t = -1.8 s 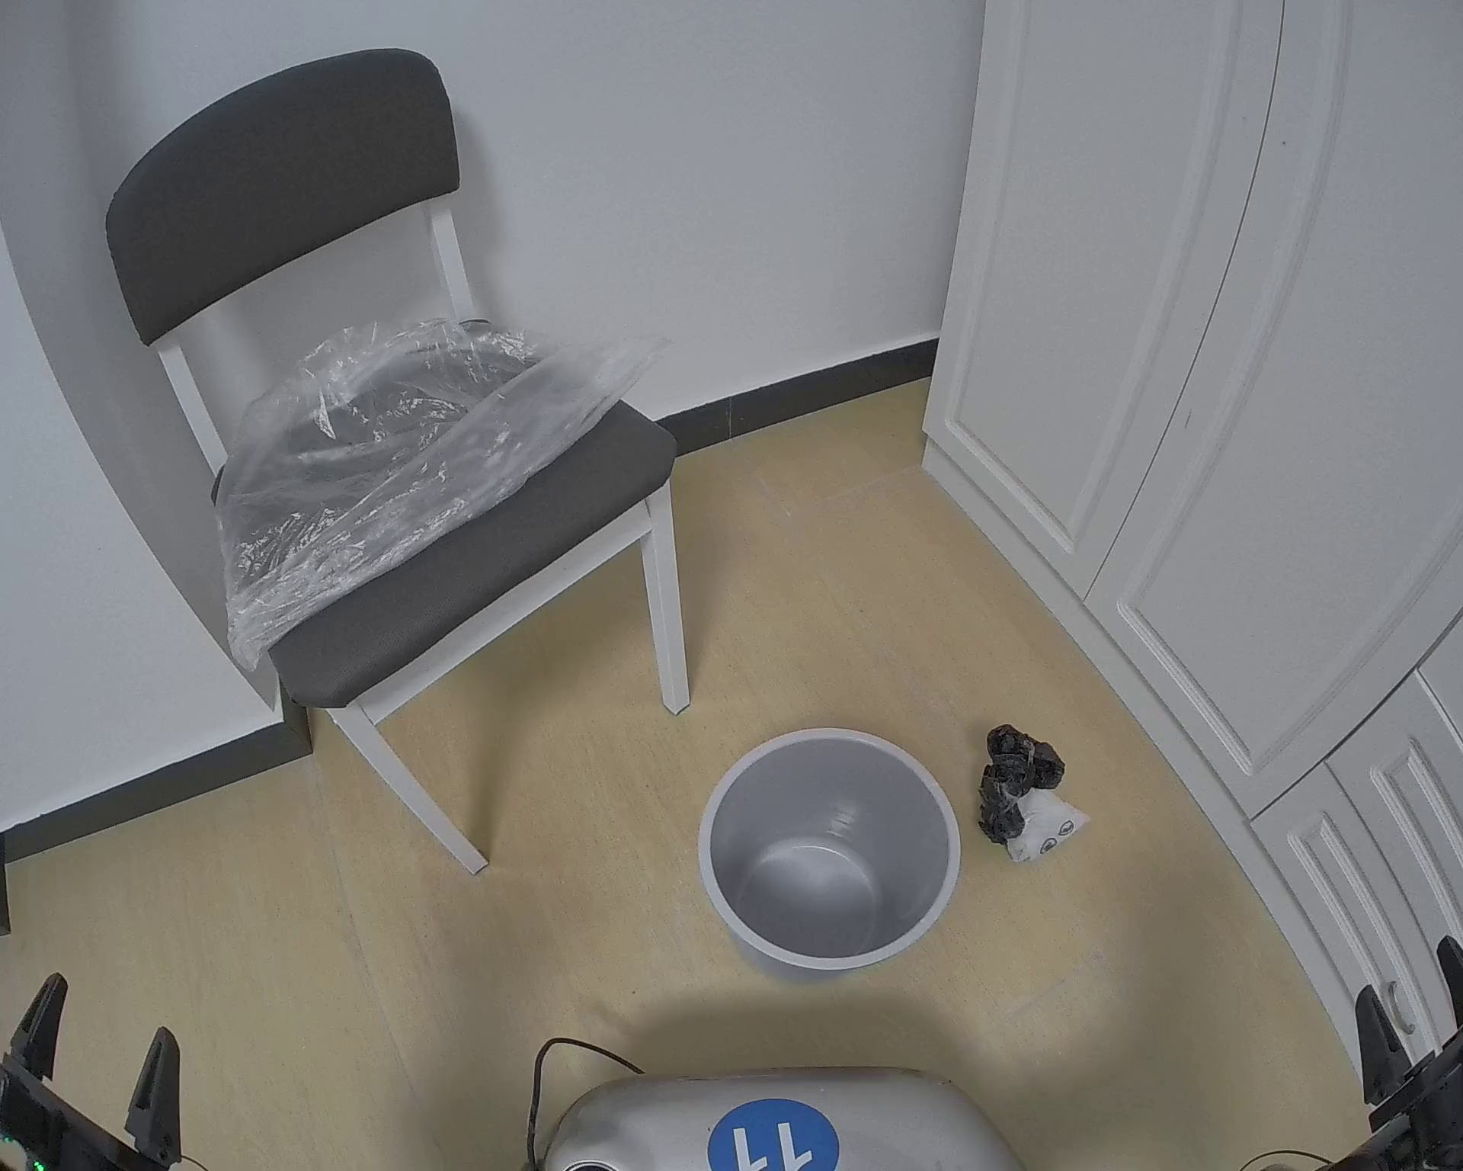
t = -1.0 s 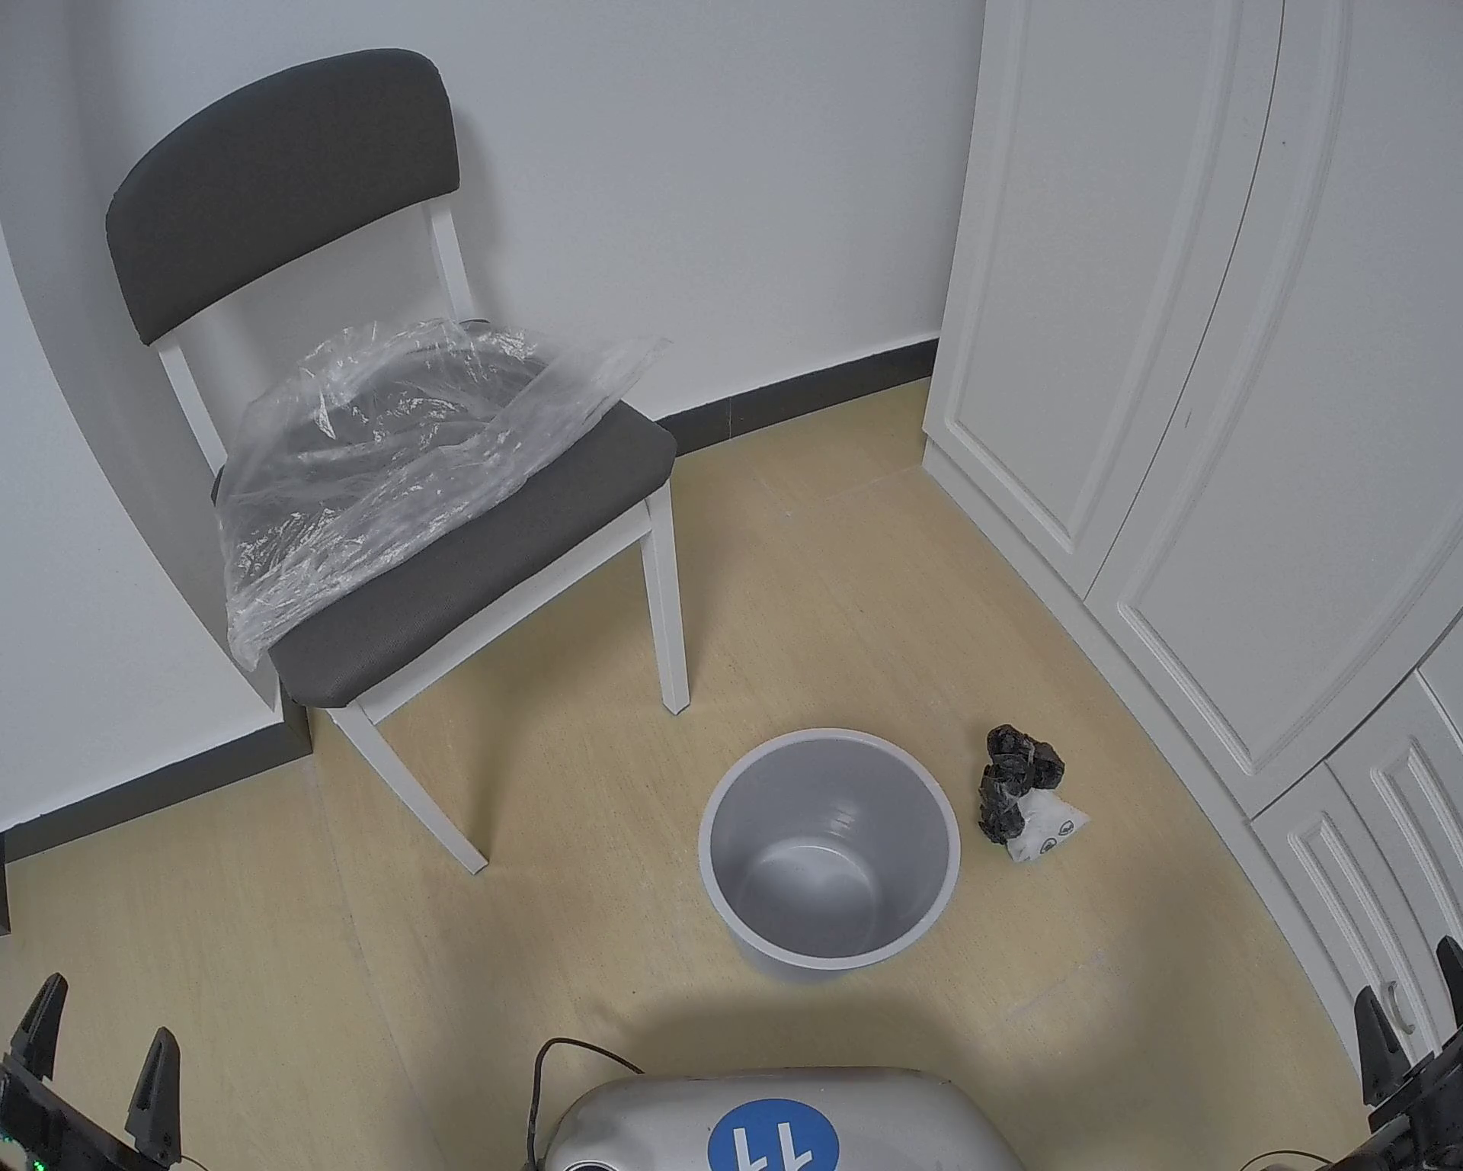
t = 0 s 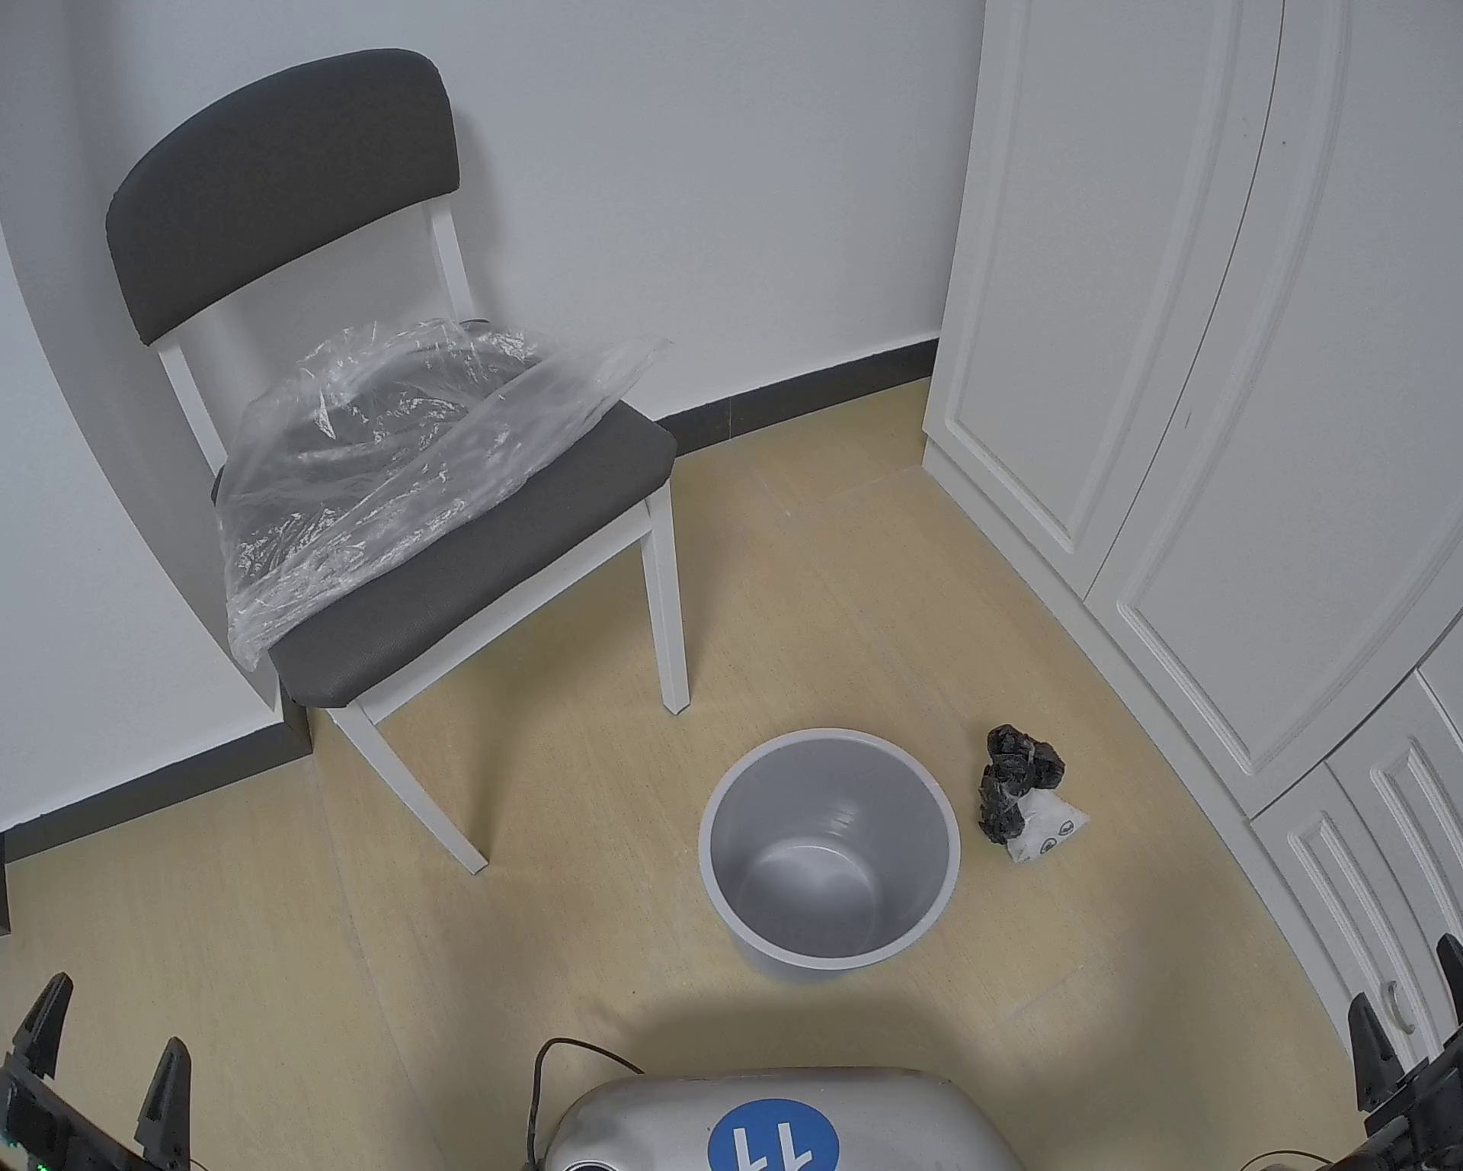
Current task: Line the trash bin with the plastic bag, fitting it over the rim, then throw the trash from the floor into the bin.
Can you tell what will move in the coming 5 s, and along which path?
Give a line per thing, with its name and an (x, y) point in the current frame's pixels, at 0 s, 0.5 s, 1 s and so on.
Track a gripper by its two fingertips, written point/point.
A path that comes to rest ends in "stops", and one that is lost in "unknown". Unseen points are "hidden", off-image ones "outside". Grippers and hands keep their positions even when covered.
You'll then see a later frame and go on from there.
robot's left gripper: (68, 980)/(176, 1040) (64, 980)/(168, 1034) (63, 980)/(162, 1029) (64, 981)/(167, 1033) (27, 949)/(103, 982) (0, 904)/(85, 965) (47, 729)/(150, 775) (193, 622)/(308, 647) (224, 665)/(332, 690) (172, 652)/(270, 667) (149, 574)/(241, 557)
robot's right gripper: (1361, 998)/(1441, 942) (1361, 997)/(1442, 942) (1361, 997)/(1441, 942) (1364, 995)/(1441, 943) (1366, 992)/(1443, 942) (1449, 877)/outside (1436, 562)/outside (1292, 469)/(1381, 510) (1234, 460)/(1331, 500) (1234, 462)/(1330, 501) (1257, 417)/(1351, 466)

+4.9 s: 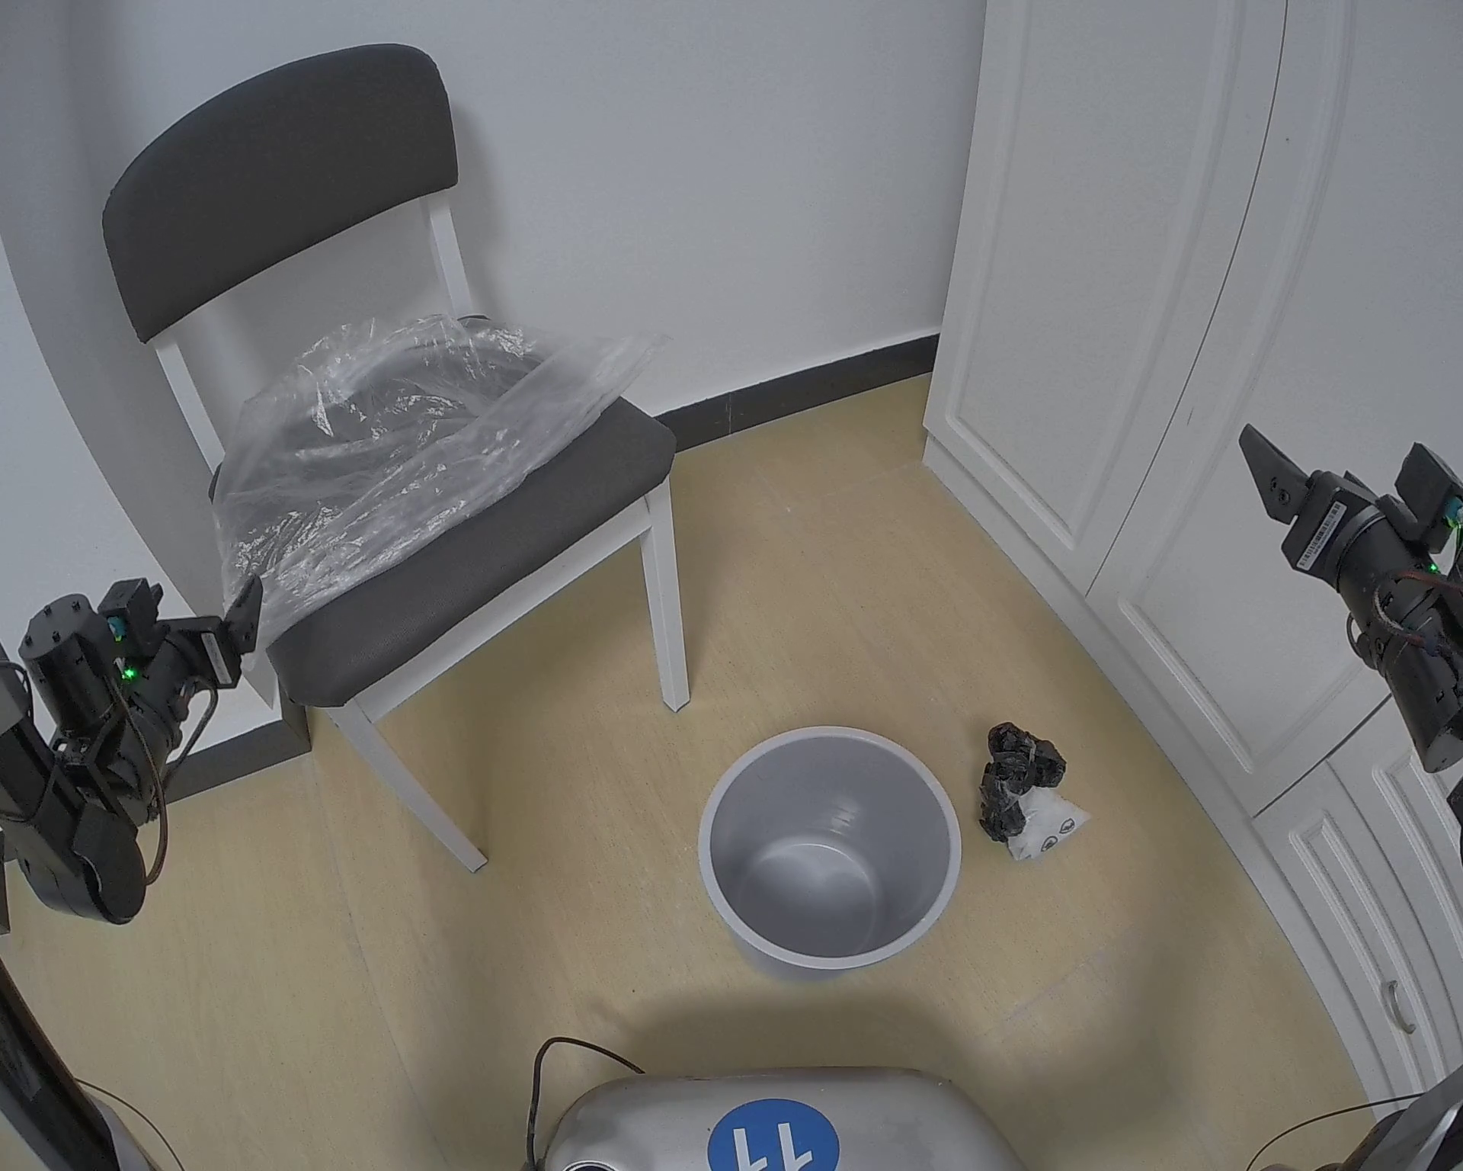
robot's left gripper: (158, 593)/(251, 583) (164, 597)/(255, 589) (188, 648)/(283, 663) (198, 647)/(292, 654) (140, 586)/(228, 568) (126, 577)/(211, 558) (132, 582)/(217, 565) (139, 591)/(224, 575) (145, 593)/(228, 577) (150, 595)/(229, 579) (201, 581)/(206, 580)
robot's right gripper: (1251, 431)/(1345, 477) (1254, 426)/(1350, 469) (1242, 457)/(1339, 492) (1201, 492)/(1302, 519) (1222, 470)/(1321, 501) (1219, 477)/(1318, 507) (1196, 473)/(1297, 505) (1164, 492)/(1269, 518) (1155, 503)/(1261, 526) (1154, 506)/(1259, 528) (1124, 523)/(1233, 540)

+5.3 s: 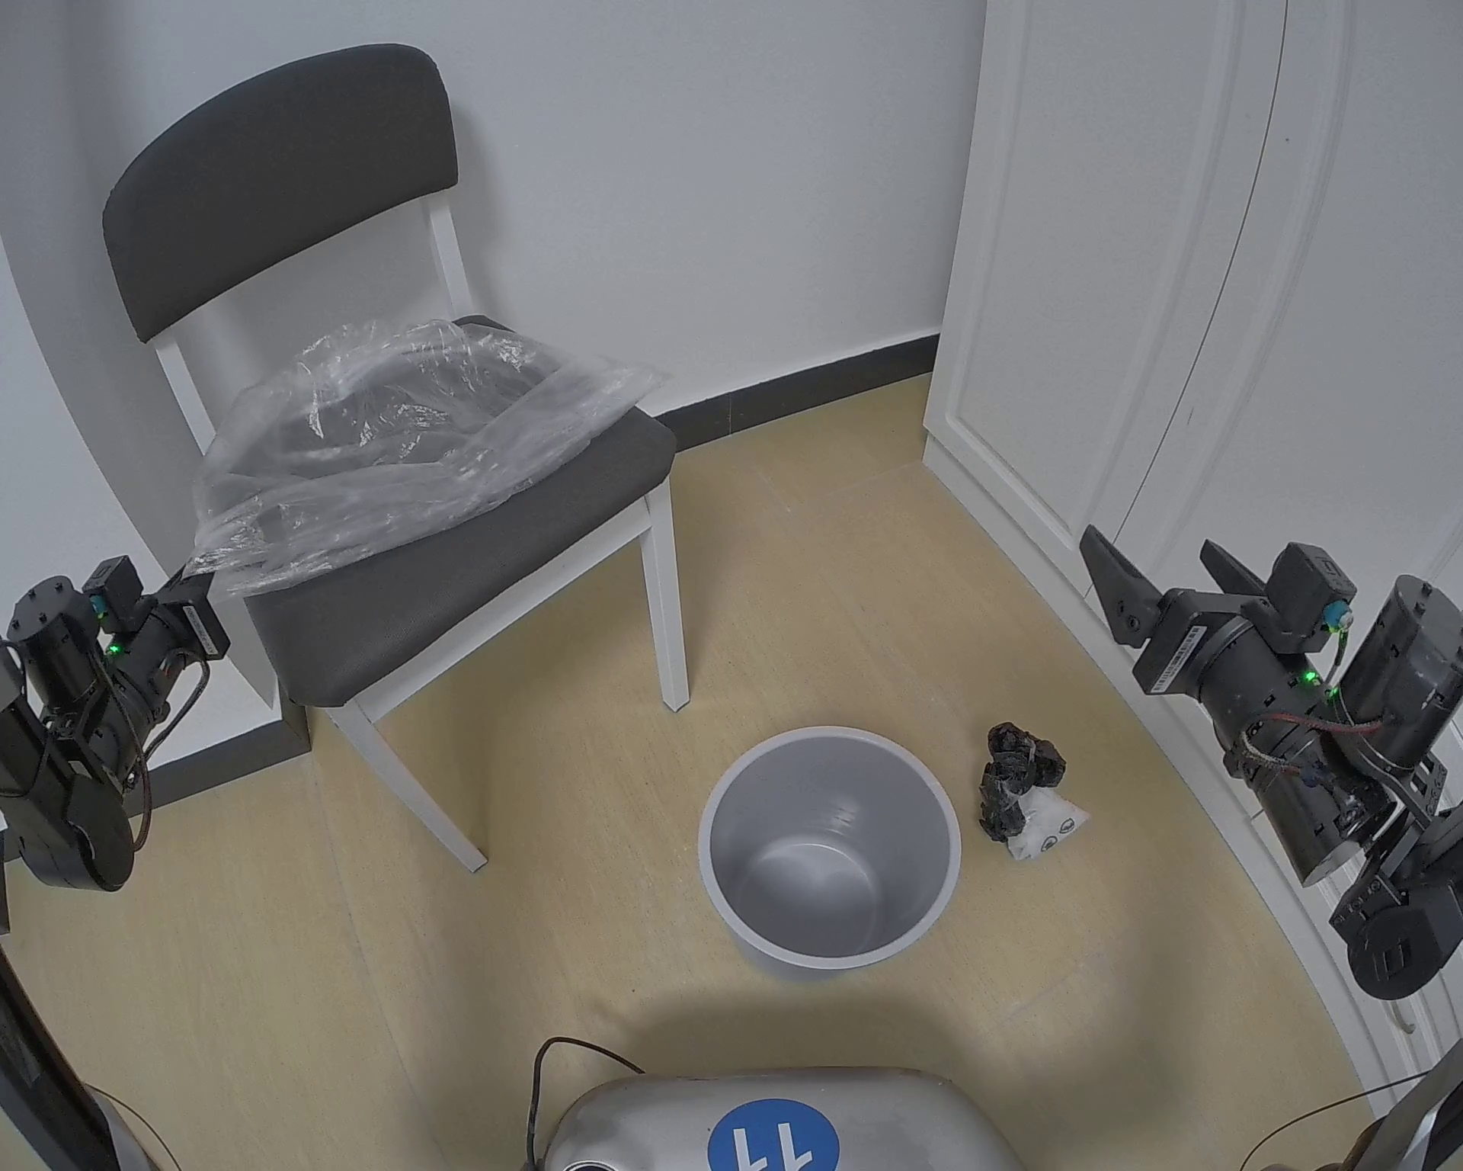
clear plastic bag: (395, 444) (416, 439) (426, 442) (432, 451) (437, 460) (443, 478) (454, 496) (460, 515) (453, 540) (427, 604) (389, 670)
robot's left gripper: (204, 560)/(208, 559) (228, 493)/(233, 492) (228, 440)/(233, 439) (234, 417)/(239, 416) (238, 380)/(243, 379) (227, 372)/(232, 371) (229, 366)/(234, 365) (226, 364)/(232, 363) (212, 356)/(217, 355) (172, 345)/(176, 344) (168, 358)/(171, 358)
robot's right gripper: (1092, 534)/(1204, 548) (1073, 606)/(1191, 599) (1019, 552)/(1147, 548) (1006, 575)/(1126, 582) (963, 618)/(1084, 615) (910, 624)/(1035, 606) (912, 621)/(1035, 598) (932, 652)/(1055, 620) (846, 727)/(974, 682) (838, 756)/(972, 694) (770, 866)/(912, 773)

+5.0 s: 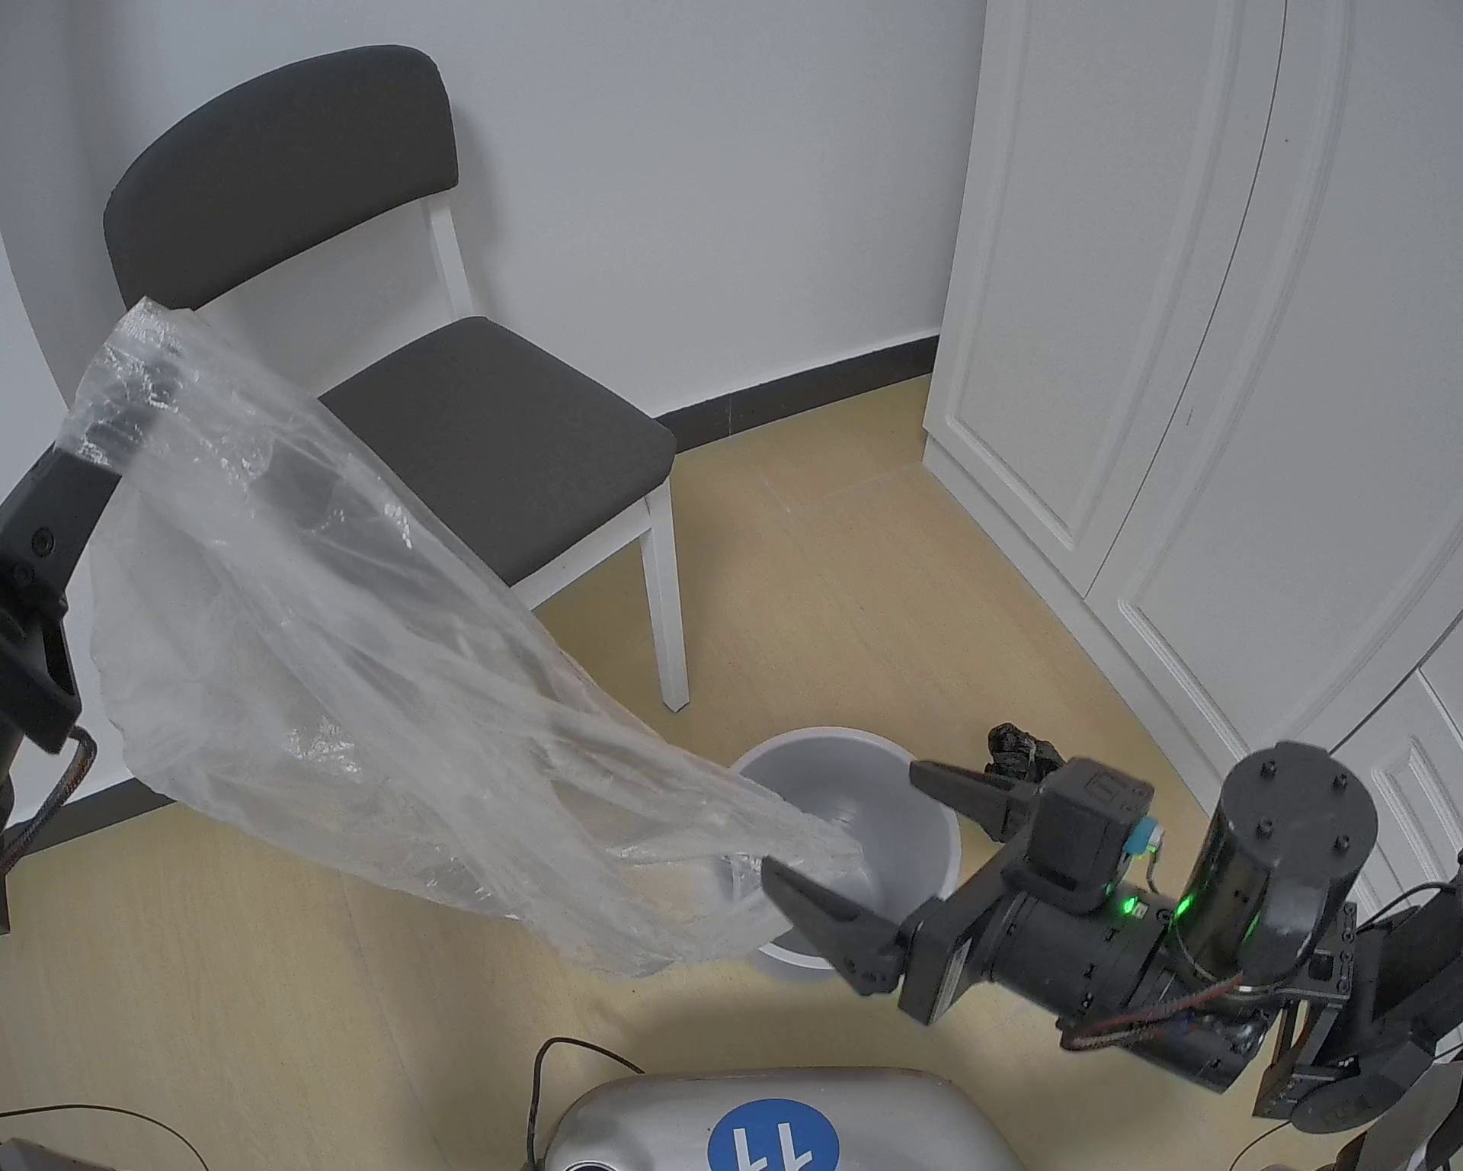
clear plastic bag: (389, 670) (389, 679) (400, 675) (406, 671) (406, 673) (404, 676) (402, 679) (439, 708) (475, 736) (720, 836) (851, 884)
robot's left gripper: (168, 358)/(171, 358) (138, 350)/(140, 350) (135, 365)/(136, 366) (103, 377)/(102, 378) (87, 372)/(86, 374) (63, 369)/(60, 371) (52, 367)/(49, 370) (62, 380)/(59, 383) (144, 488)/(143, 494) (319, 757)/(324, 767) (411, 889)/(418, 898)
robot's right gripper: (770, 866)/(912, 773) (741, 894)/(883, 803) (750, 843)/(886, 781) (785, 819)/(910, 769) (803, 803)/(924, 759) (806, 809)/(925, 765) (807, 813)/(925, 769) (854, 791)/(889, 779) (914, 741)/(921, 738) (1086, 680)/(1092, 677) (1256, 664)/(1261, 661)

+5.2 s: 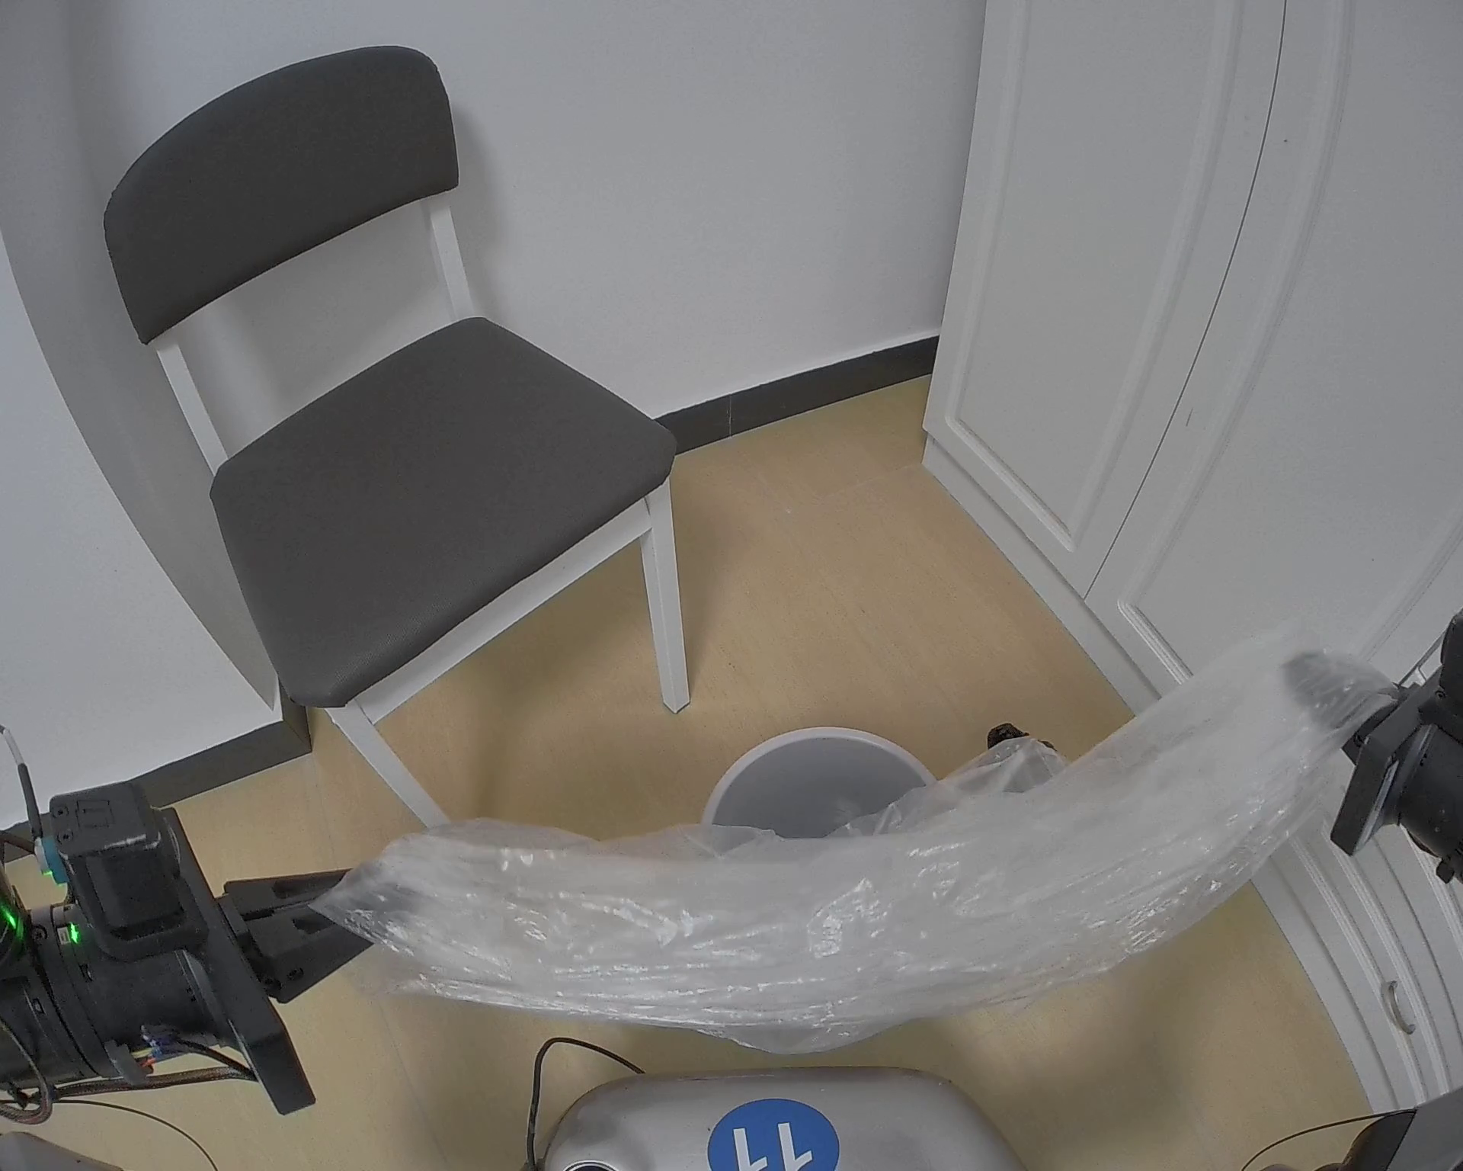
clear plastic bag: (873, 890) (832, 885) (826, 885) (820, 885) (837, 909) (860, 938) (903, 967) (972, 929) (976, 866) (962, 805) (907, 844)
robot's left gripper: (404, 882)/(412, 891) (344, 894)/(351, 905) (319, 878)/(326, 889) (289, 847)/(296, 857) (312, 871)/(319, 882) (389, 927)/(396, 939) (534, 948)/(542, 959) (765, 900)/(775, 908) (880, 772)/(891, 774) (859, 634)/(868, 633) (822, 683)/(830, 682)
robot's right gripper: (1293, 667)/(1298, 664) (1341, 713)/(1346, 708) (1346, 728)/(1351, 723) (1346, 738)/(1351, 733) (1341, 743)/(1346, 738) (1305, 779)/(1310, 774) (1232, 853)/(1236, 846) (1190, 855)/(1194, 848) (1131, 774)/(1134, 770) (1028, 671)/(1033, 673) (982, 741)/(987, 743)

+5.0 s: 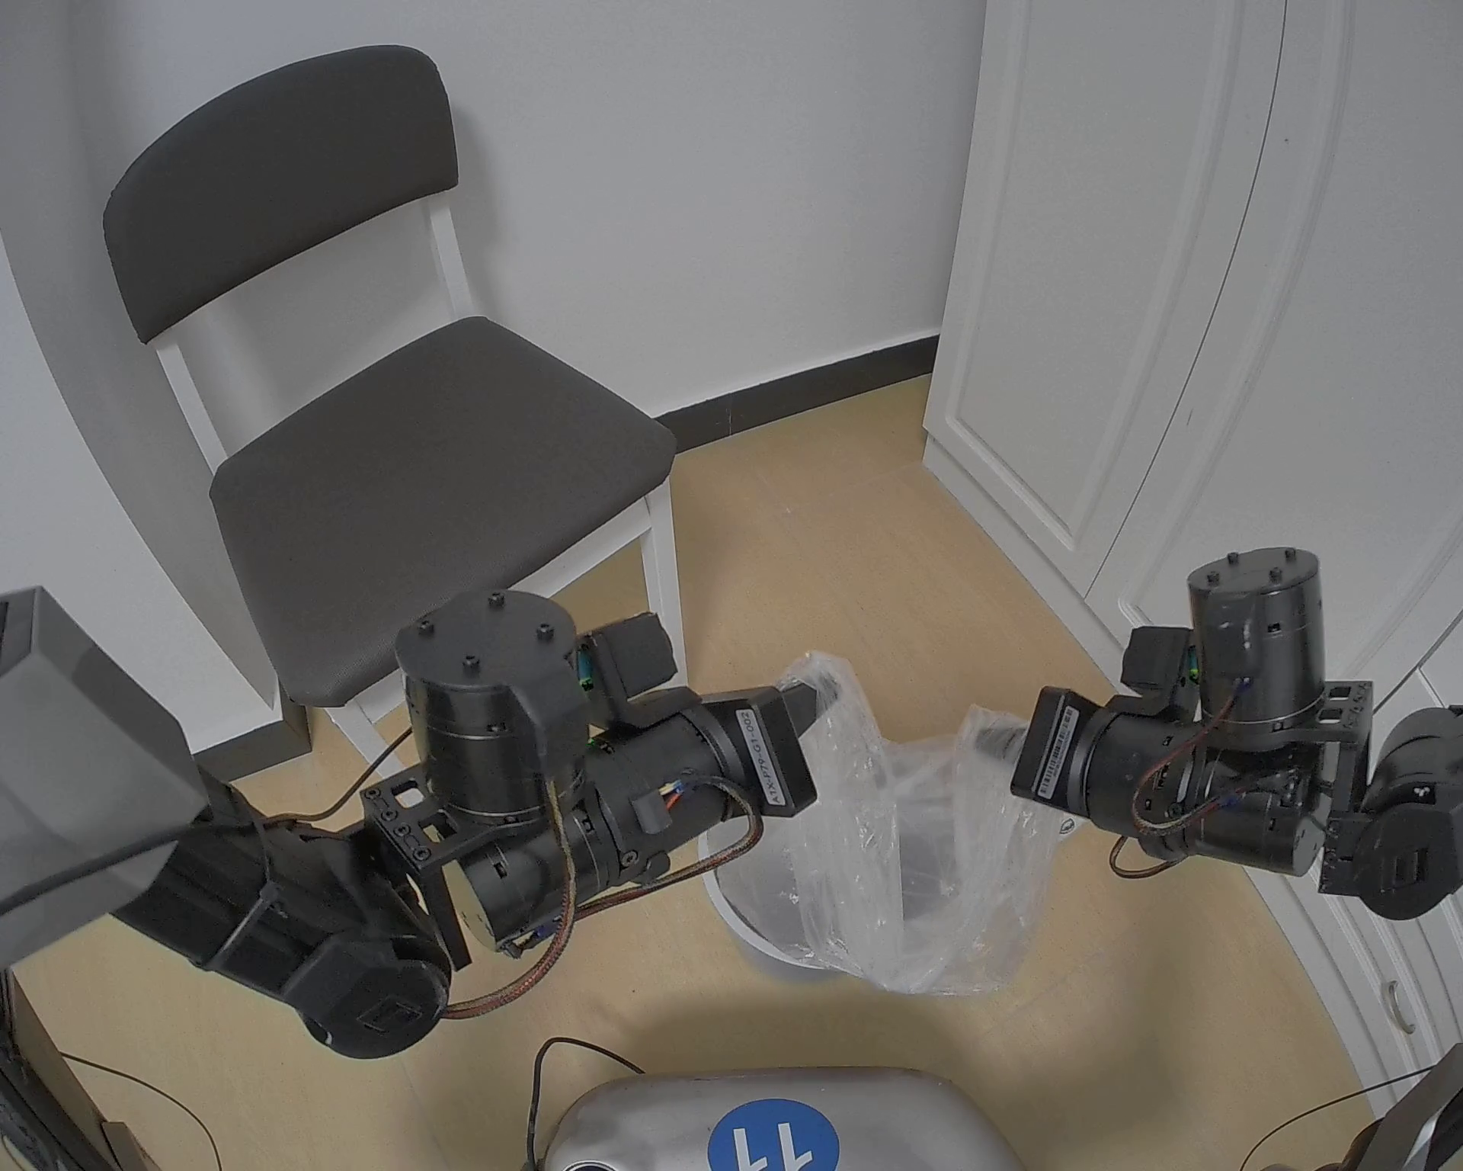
clear plastic bag: (907, 844) (895, 844) (901, 859) (912, 875) (919, 868) (898, 862) (846, 864) (818, 847) (787, 829) (791, 832) (809, 842)
robot's left gripper: (822, 683)/(830, 682) (815, 696)/(822, 695) (871, 700)/(878, 699) (868, 734)/(874, 733) (860, 698)/(866, 697) (808, 718)/(813, 716) (719, 687)/(724, 685) (720, 682)/(725, 680) (725, 665)/(729, 663) (761, 691)/(766, 689) (806, 738)/(811, 737)
robot's right gripper: (982, 741)/(987, 743) (962, 752)/(966, 755) (1011, 789)/(1015, 791) (1035, 788)/(1040, 790) (1035, 775)/(1040, 776) (999, 785)/(1004, 785) (927, 814)/(932, 815) (910, 794)/(914, 795) (853, 773)/(857, 774) (840, 784)/(844, 784) (857, 792)/(861, 793)

